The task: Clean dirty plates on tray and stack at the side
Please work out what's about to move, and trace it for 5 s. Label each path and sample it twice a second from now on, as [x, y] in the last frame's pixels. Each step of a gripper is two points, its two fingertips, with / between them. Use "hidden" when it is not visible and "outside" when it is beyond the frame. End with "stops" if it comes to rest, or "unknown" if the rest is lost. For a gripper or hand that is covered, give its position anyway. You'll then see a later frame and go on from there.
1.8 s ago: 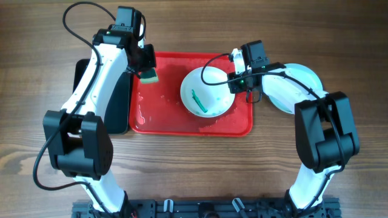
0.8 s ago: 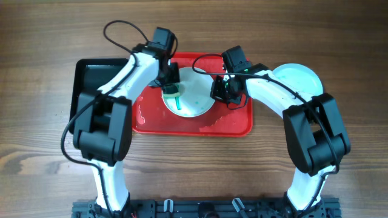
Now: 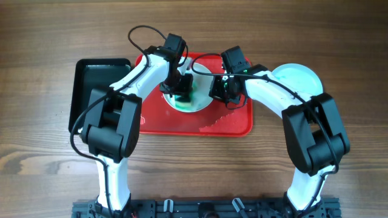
white plate: [188, 87] [188, 87] [190, 88] [189, 87] [188, 85] [197, 87] [204, 89] [205, 91] [217, 82] [237, 66] [217, 81]
green and yellow sponge: [184, 94] [177, 88] [179, 92] [186, 86] [156, 70] [155, 75] stops
robot's left gripper: [184, 92]/[184, 92] [170, 82]/[170, 82] [188, 91]/[188, 91] [185, 76]/[185, 76] [154, 62]/[154, 62] [153, 68]/[153, 68] stops
robot's right gripper: [213, 96]/[213, 96] [213, 96]/[213, 96] [214, 97]/[214, 97] [213, 96]/[214, 96] [210, 85]/[215, 87] [224, 95]/[224, 95] [225, 85]/[232, 84] [228, 84]/[229, 84] [245, 73]/[245, 73] [255, 67]/[255, 67] [238, 78]/[238, 78]

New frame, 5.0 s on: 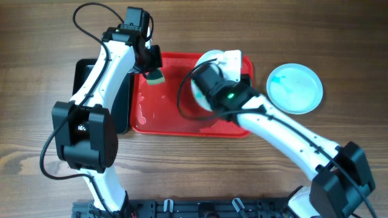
white plate: [217, 81] [196, 92] [192, 89] [192, 85] [193, 83] [192, 83] [193, 86] [192, 86] [222, 81] hidden hidden
green and yellow sponge: [155, 77] [155, 77] [155, 77] [166, 83] [186, 89] [178, 82] [187, 78] [168, 72] [159, 76] [160, 77] [162, 77]
robot's left gripper: [152, 67]/[153, 67] [152, 67]/[153, 67] [152, 67]/[153, 67] [168, 75]/[168, 75] [189, 83]/[189, 83] [173, 73]/[173, 73] [193, 85]/[193, 85] [161, 59]/[161, 59] [157, 71]/[157, 71] stops
robot's right gripper: [238, 78]/[238, 78] [218, 92]/[225, 94] [214, 85]/[220, 85] [217, 86]/[217, 86] [218, 86]/[218, 86] [217, 86]/[218, 86] [218, 91]/[218, 91] [216, 89]/[217, 90] [249, 84]/[249, 84] [263, 83]/[263, 83] [266, 87]/[266, 87]

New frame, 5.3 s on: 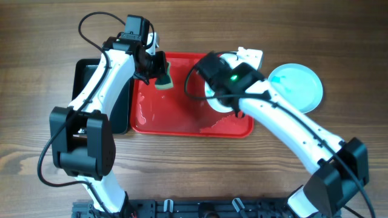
white plate: [229, 83] [258, 71] [294, 89] stops
green and yellow sponge: [164, 78] [166, 77] [166, 77] [133, 81] [114, 84] [113, 87] stops
robot's left gripper: [162, 72]/[162, 72] [164, 71]/[164, 71] [164, 71]/[164, 71] [143, 75]/[143, 75] [109, 78]/[109, 78] [104, 86]/[118, 85] [90, 69]/[122, 68] stops
robot's right gripper: [252, 84]/[252, 84] [291, 77]/[291, 77] [318, 105]/[319, 105] [306, 81]/[320, 91] [248, 74]/[268, 77] [247, 75]/[267, 78] [249, 77]/[267, 80] [271, 66]/[306, 68] [279, 64]/[317, 63] [267, 112]/[299, 105] [260, 118]/[290, 109]

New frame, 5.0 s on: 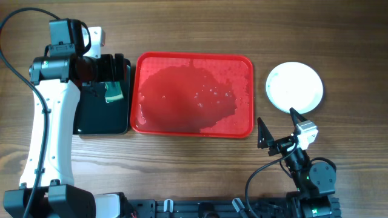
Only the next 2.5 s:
robot's left gripper: [92, 69]/[124, 68] [83, 71]/[118, 69] [98, 99]/[134, 103] [100, 110]/[134, 112] [104, 114]/[137, 116] [104, 114]/[137, 116]

